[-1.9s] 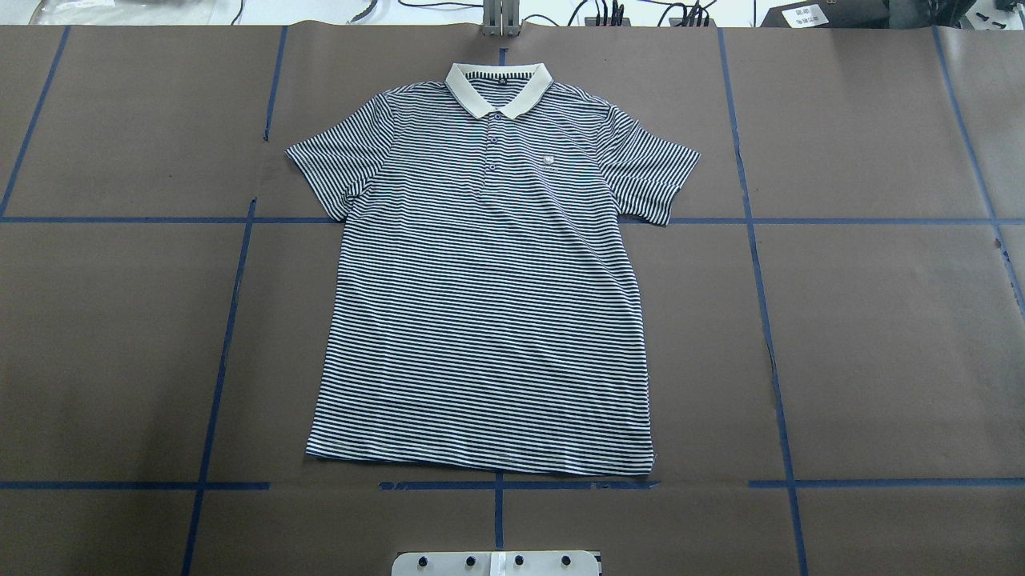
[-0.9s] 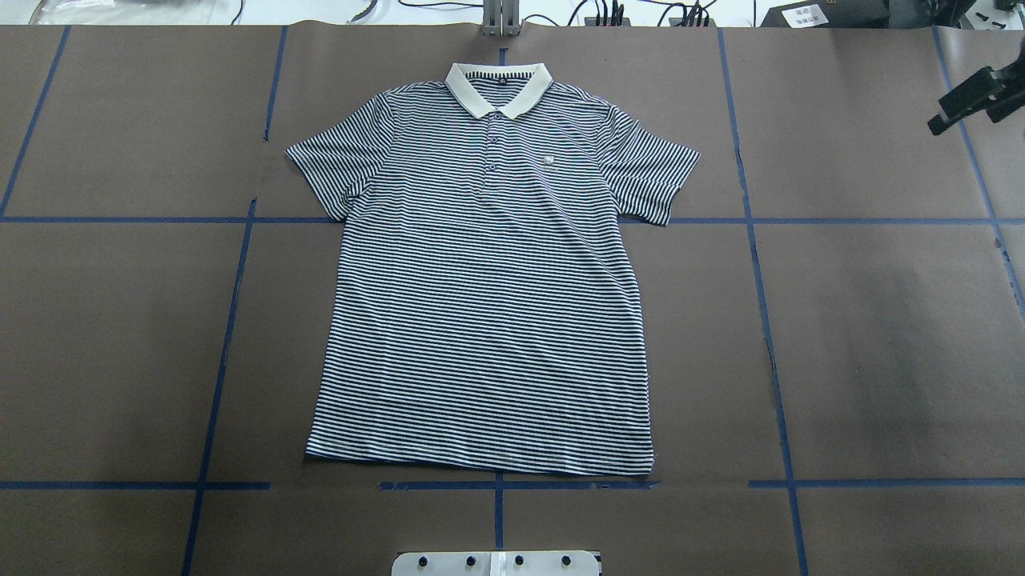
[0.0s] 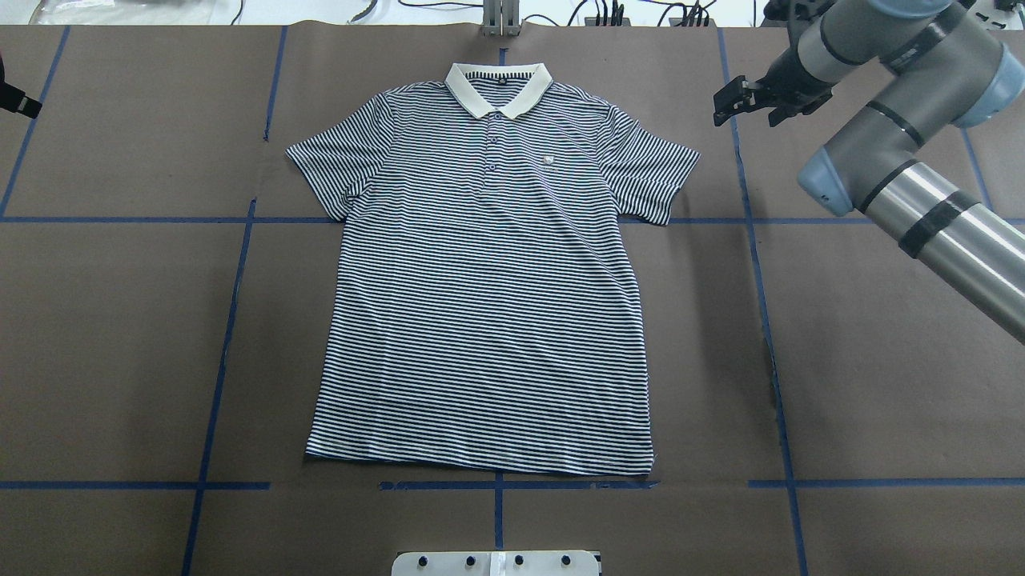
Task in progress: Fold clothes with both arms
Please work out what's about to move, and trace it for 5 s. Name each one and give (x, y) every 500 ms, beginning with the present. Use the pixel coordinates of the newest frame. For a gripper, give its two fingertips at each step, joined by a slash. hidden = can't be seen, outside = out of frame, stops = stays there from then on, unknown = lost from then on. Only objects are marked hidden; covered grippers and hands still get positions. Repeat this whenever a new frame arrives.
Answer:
robot's left gripper: outside/(32, 110) outside/(43, 105) outside/(46, 101) outside/(47, 100) outside/(50, 95) outside/(51, 94) outside/(51, 95) outside/(55, 90) (82, 74)/(142, 86) (200, 108)/(257, 106) (253, 137)/(306, 136)
robot's right gripper: (715, 123)/(765, 123) (672, 145)/(722, 141) (668, 156)/(713, 151) (678, 157)/(698, 155) (678, 150)/(680, 149) (634, 138)/(636, 137) (567, 125)/(569, 125) (541, 132)/(560, 128) (520, 134)/(574, 137) (615, 150)/(675, 156) (687, 154)/(746, 155)

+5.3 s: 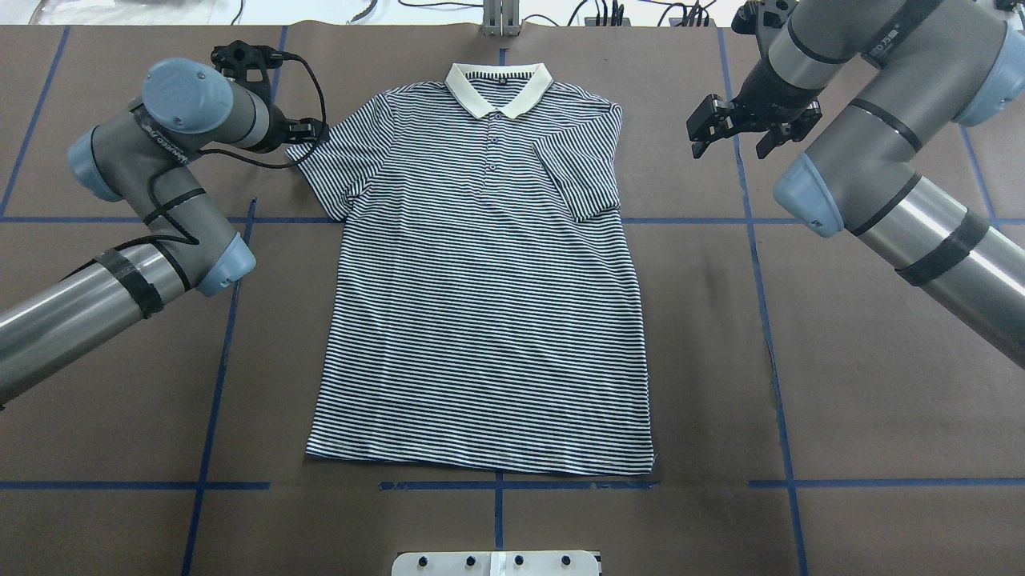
robot's left gripper: (265, 140)/(317, 140) (271, 148)/(320, 148) (280, 149)/(319, 149) (308, 145)/(309, 145) (347, 130)/(347, 130) (442, 150)/(443, 150) (434, 154)/(453, 150) (404, 173)/(458, 163) (311, 215)/(375, 208) (259, 244)/(325, 243) (252, 253)/(317, 251)
robot's right gripper: (695, 154)/(754, 154) (694, 156)/(753, 156) (694, 155)/(752, 155) (695, 155)/(753, 155) (696, 156)/(754, 156) (698, 158)/(756, 157) (696, 162)/(754, 161) (687, 177)/(746, 178) (649, 278)/(712, 286) (606, 369)/(670, 380) (623, 416)/(686, 425)

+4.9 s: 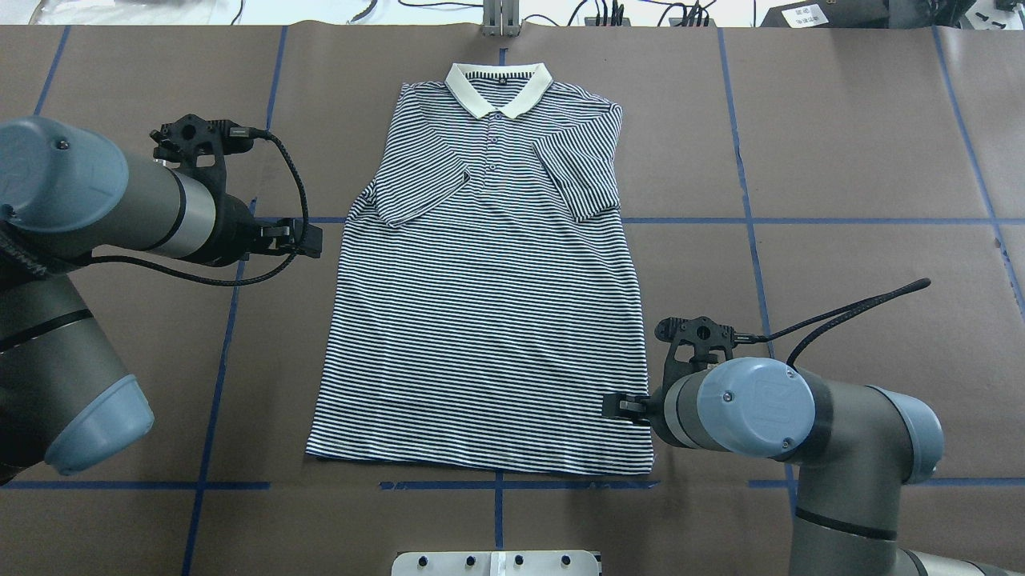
robot's left gripper: (251, 251)/(316, 250) (254, 255)/(319, 253) (255, 255)/(320, 253) (255, 255)/(321, 253) (256, 254)/(322, 253) (258, 256)/(323, 254) (272, 346)/(336, 332) (290, 446)/(352, 424) (299, 467)/(359, 444) (299, 467)/(355, 446) (314, 459)/(344, 448)
robot's right gripper: (617, 409)/(680, 419) (624, 438)/(686, 447) (617, 459)/(680, 466) (619, 461)/(679, 468) (635, 464)/(656, 466) (640, 462)/(641, 462) (640, 449)/(641, 449) (638, 446)/(639, 446) (636, 440)/(638, 440) stops

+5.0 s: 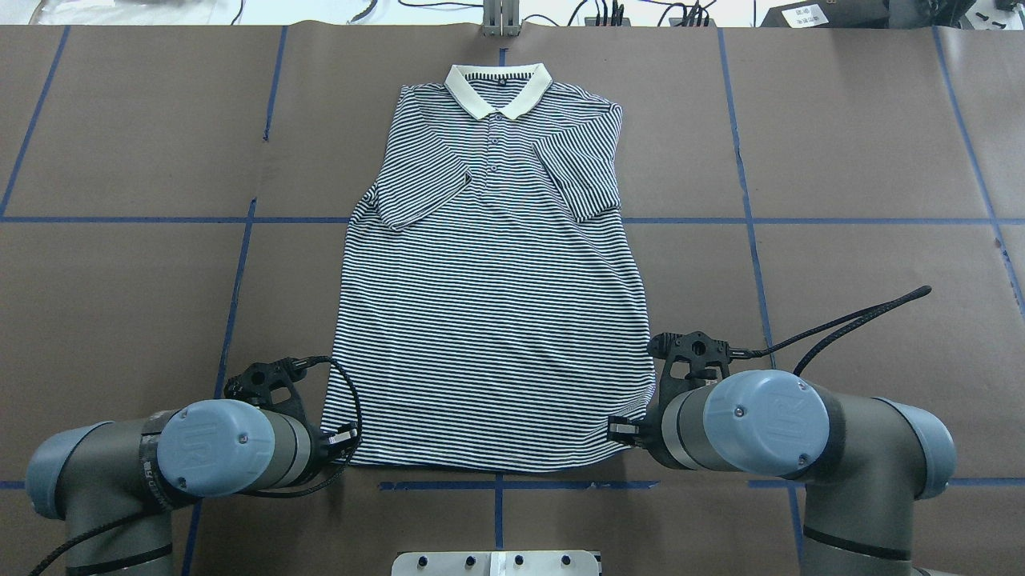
striped polo shirt: (495, 285) (495, 288) (496, 294) (500, 341) (502, 363) (501, 316) (500, 282) (499, 270) (498, 261) (497, 256) (495, 251)
robot's left gripper: (316, 458)/(343, 448) (335, 449)/(336, 449) (326, 466)/(327, 466) (326, 548)/(327, 548) (329, 556)/(330, 556) (335, 405)/(336, 405) (331, 320)/(332, 320) (339, 247)/(340, 246) (326, 220)/(327, 219) (319, 211)/(320, 210) (328, 190)/(329, 190)
robot's right gripper: (636, 437)/(637, 438) (637, 437)/(639, 438) (660, 454)/(661, 454) (695, 524)/(696, 524) (691, 504)/(693, 504) (664, 361)/(666, 361) (650, 255)/(652, 255) (630, 192)/(631, 192) (634, 171)/(635, 171) (637, 160)/(638, 160) (630, 154)/(631, 154)

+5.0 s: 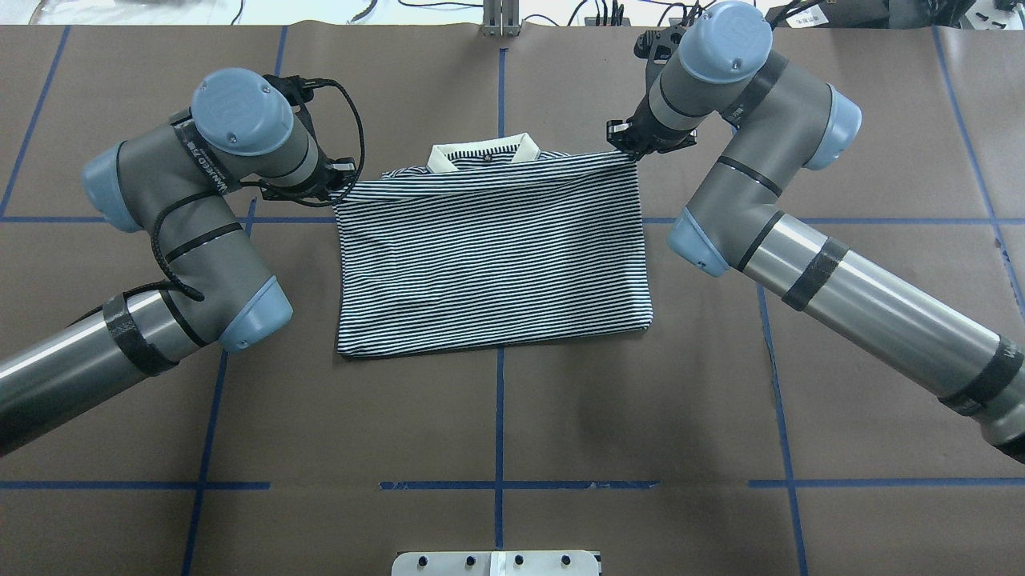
robot's left gripper: (329, 189)/(330, 189) (333, 179)/(334, 179) (335, 176)/(337, 176) (319, 179)/(357, 170) (310, 178)/(369, 164) (312, 177)/(372, 163) (315, 187)/(374, 173) (317, 192)/(376, 178) stops
robot's right gripper: (630, 154)/(631, 154) (628, 153)/(630, 153) (626, 154)/(627, 154) (616, 162)/(630, 162) (591, 179)/(643, 182) (597, 246)/(653, 257) (602, 297)/(661, 309) (612, 322)/(670, 330) (612, 313)/(670, 324) stops

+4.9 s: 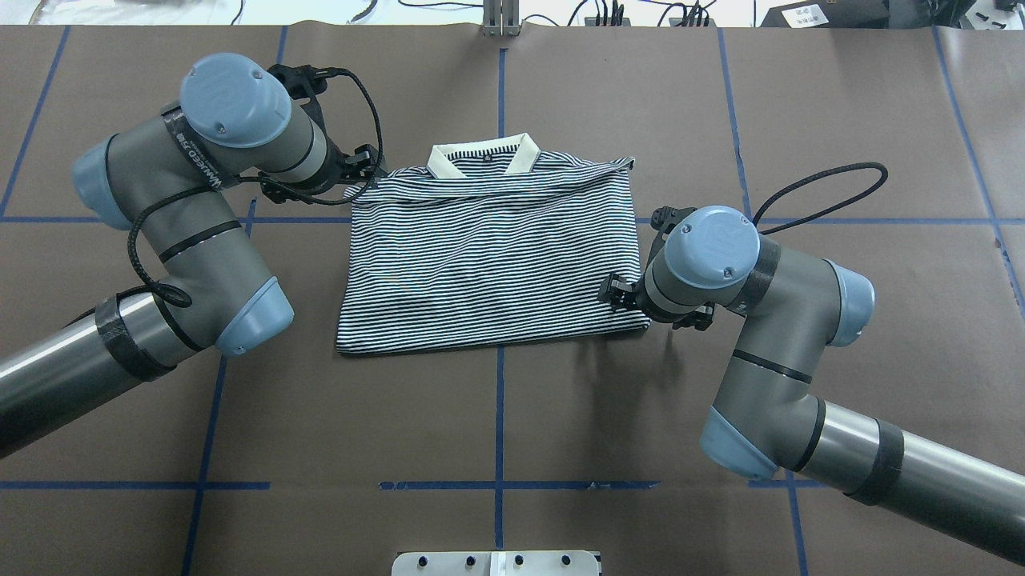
striped polo shirt: (497, 251) (497, 251) (498, 252) (513, 269) (545, 304) (577, 354) (597, 384) stops
robot's left gripper: (312, 196)/(371, 182) (313, 196)/(372, 182) (314, 196)/(373, 182) (317, 194)/(377, 180) (321, 190)/(381, 175) (324, 188)/(385, 174) (332, 199)/(393, 185) (355, 283)/(415, 263) (388, 411)/(443, 379) (405, 467)/(458, 429) (408, 467)/(460, 430)
robot's right gripper: (616, 306)/(672, 322) (620, 313)/(658, 324) (637, 321)/(639, 321) (640, 329)/(642, 329) (674, 384)/(676, 385) (726, 475)/(728, 475) (740, 508)/(758, 514) (678, 456)/(746, 481) (646, 370)/(718, 389) (638, 341)/(710, 358) (638, 340)/(709, 357)

